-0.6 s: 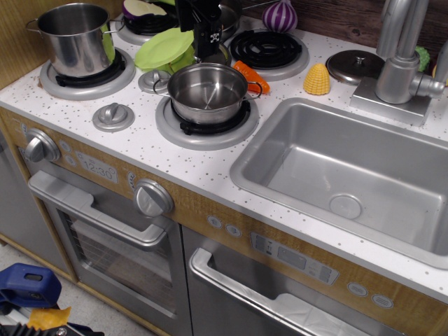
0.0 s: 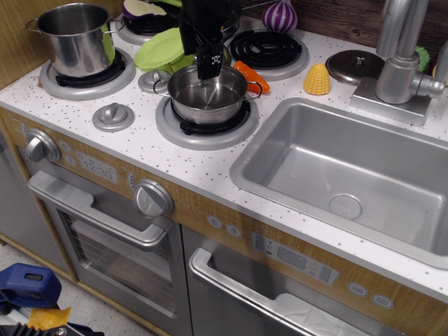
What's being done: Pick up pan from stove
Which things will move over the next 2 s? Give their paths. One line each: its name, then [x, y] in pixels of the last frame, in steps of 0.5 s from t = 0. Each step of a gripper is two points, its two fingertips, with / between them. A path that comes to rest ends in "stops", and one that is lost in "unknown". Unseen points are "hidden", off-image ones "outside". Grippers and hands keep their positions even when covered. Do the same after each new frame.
small steel pan: [208, 93] [208, 93] [209, 92] [210, 84] [212, 73]
black robot gripper: [208, 78]/[190, 55] [205, 85]/[191, 66] [201, 85]/[194, 75] [199, 76]/[194, 70] [202, 62]/[197, 56]

